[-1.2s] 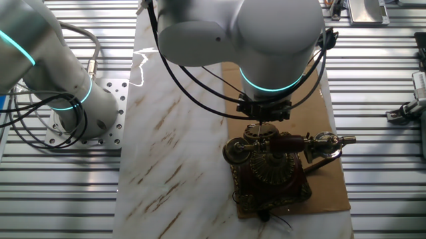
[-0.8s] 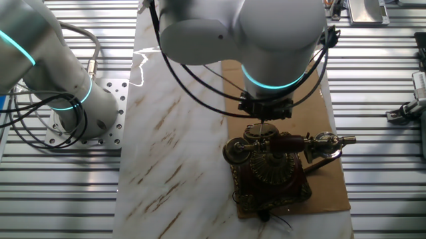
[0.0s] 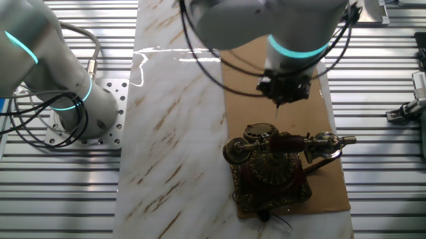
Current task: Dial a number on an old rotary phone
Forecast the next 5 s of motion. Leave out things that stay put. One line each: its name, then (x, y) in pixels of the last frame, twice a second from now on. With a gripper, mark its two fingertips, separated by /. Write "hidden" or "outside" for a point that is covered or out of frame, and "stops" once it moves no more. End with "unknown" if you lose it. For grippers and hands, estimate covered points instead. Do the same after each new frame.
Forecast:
thin metallic pen: (278, 102) (284, 94) (288, 87) (288, 85) (291, 87) stops
gripper: (278, 99)/(281, 100) (284, 93)/(287, 94) (286, 87)/(289, 88) (287, 87)/(289, 88) (290, 90)/(293, 90) (290, 90)/(293, 90) (290, 90)/(293, 91) (290, 90)/(293, 90) (290, 90)/(293, 91) (290, 90)/(293, 91) (294, 91)/(296, 92)

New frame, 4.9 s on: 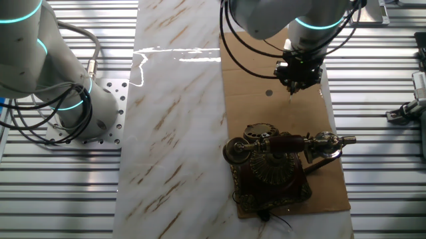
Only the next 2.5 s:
gripper: (292, 91)/(294, 91) (295, 93)/(298, 93) (295, 92)/(298, 93) (288, 93)/(305, 96) (286, 97)/(311, 102) (292, 101)/(304, 104)

